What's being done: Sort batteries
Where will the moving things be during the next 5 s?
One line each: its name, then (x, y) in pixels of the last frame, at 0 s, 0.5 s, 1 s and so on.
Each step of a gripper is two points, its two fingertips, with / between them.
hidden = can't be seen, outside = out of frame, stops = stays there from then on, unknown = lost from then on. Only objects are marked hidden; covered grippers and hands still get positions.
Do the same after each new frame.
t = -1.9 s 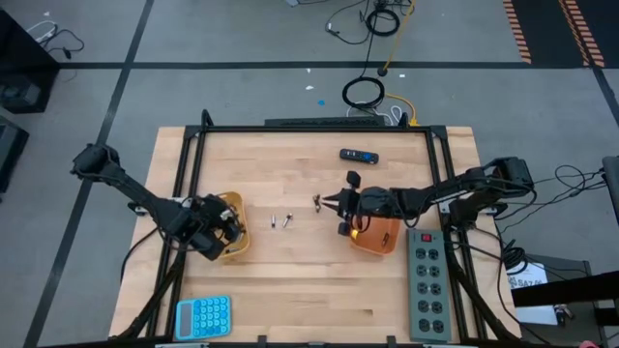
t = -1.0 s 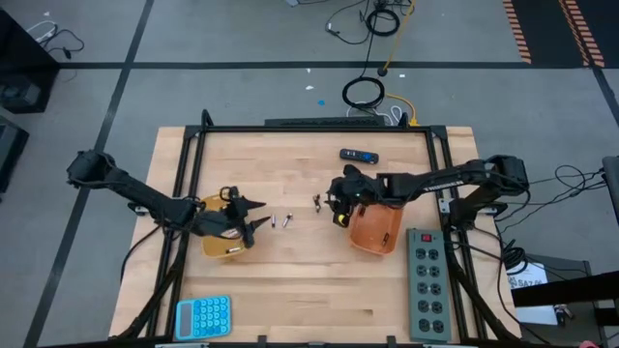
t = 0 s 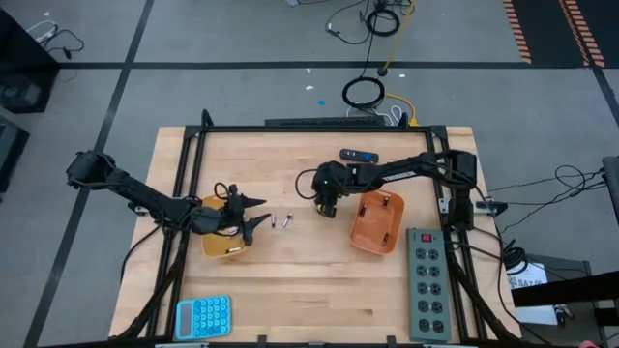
robot's left gripper: (266, 201)/(271, 214) (267, 200)/(271, 213) (263, 185)/(270, 198) (264, 182)/(271, 195) (267, 186)/(273, 200) stops
robot's right gripper: (317, 197)/(318, 191) (318, 187)/(318, 186) (354, 200)/(354, 199) (371, 225)/(376, 217) (340, 196)/(344, 187) (336, 190)/(340, 184) (335, 192)/(340, 186) (338, 189)/(339, 188) (331, 189)/(331, 188) (365, 211)/(366, 210) (360, 213)/(363, 208)

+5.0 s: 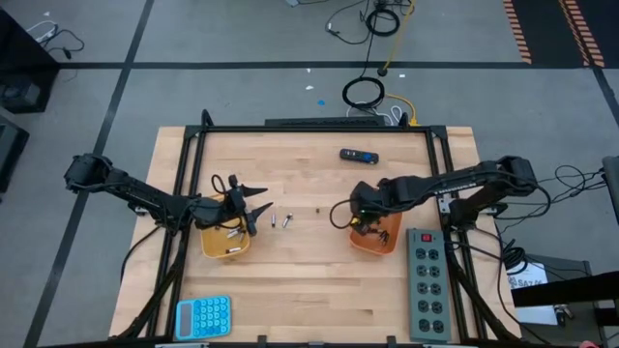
robot's left gripper: (268, 189)/(273, 203) (268, 190)/(273, 203) (268, 189)/(273, 203) (268, 189)/(273, 202) (267, 189)/(273, 202) (272, 196)/(275, 210) (276, 212)/(275, 226) (276, 219)/(274, 233) (275, 242)/(271, 256) (264, 238)/(263, 252) (262, 233)/(263, 248)
robot's right gripper: (360, 213)/(363, 208) (320, 205)/(322, 198) (316, 212)/(318, 201) (315, 209)/(316, 204) (320, 200)/(321, 199) (369, 210)/(370, 209) (368, 222)/(371, 218) (352, 210)/(355, 206) (309, 210)/(311, 206) (302, 220)/(303, 213) (296, 224)/(297, 214)

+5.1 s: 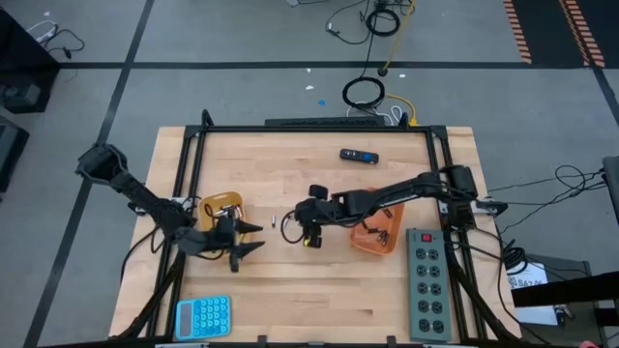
robot's left gripper: (263, 230)/(265, 243) (274, 214)/(277, 226) (286, 210)/(288, 223) (288, 214)/(289, 227) (296, 213)/(295, 226) (315, 202)/(314, 215) (320, 191)/(319, 202) (318, 193)/(316, 202) (310, 199)/(310, 201) (301, 196)/(300, 198) (266, 226)/(266, 228)
robot's right gripper: (298, 223)/(299, 213) (317, 228)/(320, 217) (319, 234)/(322, 223) (318, 231)/(323, 220) (318, 235)/(322, 224) (319, 229)/(322, 217) (340, 224)/(345, 212) (339, 225)/(344, 214) (338, 227)/(343, 216) (338, 227)/(343, 216) (339, 232)/(345, 221)

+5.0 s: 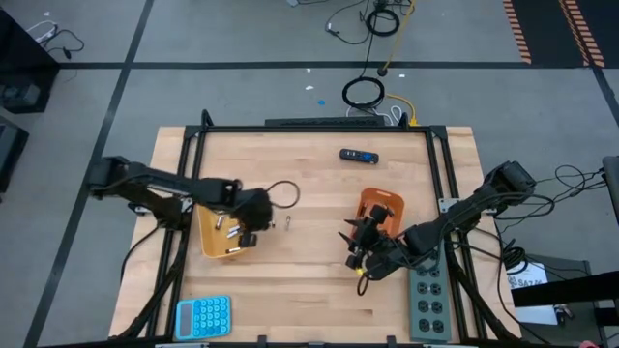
yellow tray: (223, 225) (223, 225) (223, 225) (223, 225) (223, 225) (225, 218) (218, 212) stops
robot's left gripper: (266, 226)/(266, 228) (246, 224)/(246, 226) (243, 221)/(244, 225) (246, 215)/(248, 220) (242, 205)/(246, 209) (242, 204)/(247, 207) (244, 205)/(248, 209) (249, 201)/(252, 205) (251, 201)/(254, 205) (267, 225)/(268, 231) (275, 218)/(277, 233)

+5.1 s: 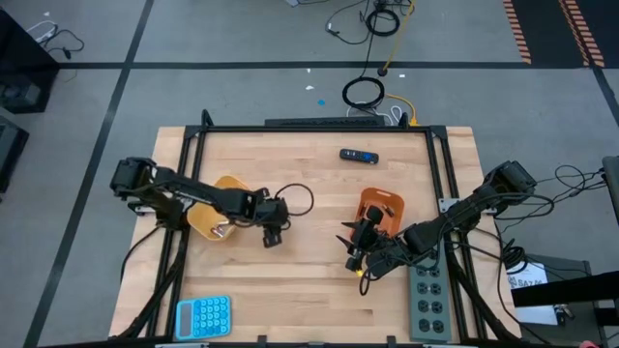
robot's left gripper: (276, 214)/(280, 228) (286, 211)/(290, 226) (286, 210)/(291, 223) (287, 222)/(287, 223) (288, 219)/(288, 220) (260, 208)/(260, 209) (240, 204)/(242, 206) (243, 201)/(247, 204) (249, 196)/(254, 203) (253, 179)/(259, 185) (262, 195)/(266, 203)

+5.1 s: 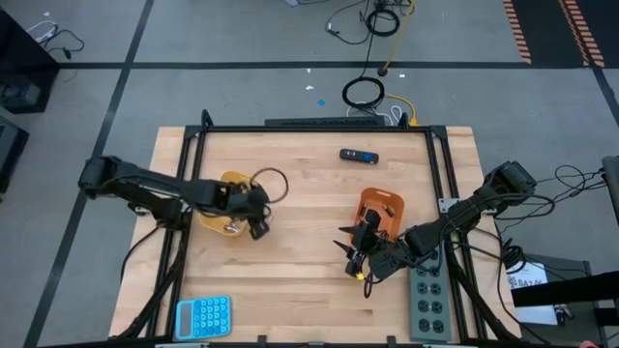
orange tray: (376, 221) (376, 221) (376, 221) (376, 221) (376, 221) (378, 226) (385, 245) stops
black and copper battery: hidden hidden hidden hidden hidden (374, 234) (376, 250) (380, 250) stops
black and copper battery: (389, 210) (389, 210) (389, 210) (389, 210) (389, 210) (390, 216) (395, 239) stops
small dark battery: hidden hidden hidden hidden hidden (365, 229) (371, 247) (378, 255) (386, 262) stops
silver battery: (269, 219) hidden hidden hidden hidden hidden (250, 196) stops
robot's left gripper: (263, 207)/(267, 214) (268, 223)/(271, 232) (270, 216)/(273, 223) (280, 226)/(280, 227) (277, 220)/(277, 220) (284, 184)/(292, 194) (297, 212)/(301, 223) (296, 226)/(299, 237) (293, 241)/(296, 253) stops
robot's right gripper: (334, 241)/(339, 230) (333, 239)/(337, 227) (332, 237)/(336, 226) (332, 237)/(336, 226) (330, 245)/(334, 235) (379, 244)/(384, 238) (384, 283)/(385, 277) (382, 317)/(382, 309) (403, 332)/(400, 319) (404, 326)/(399, 307) (408, 326)/(400, 309)

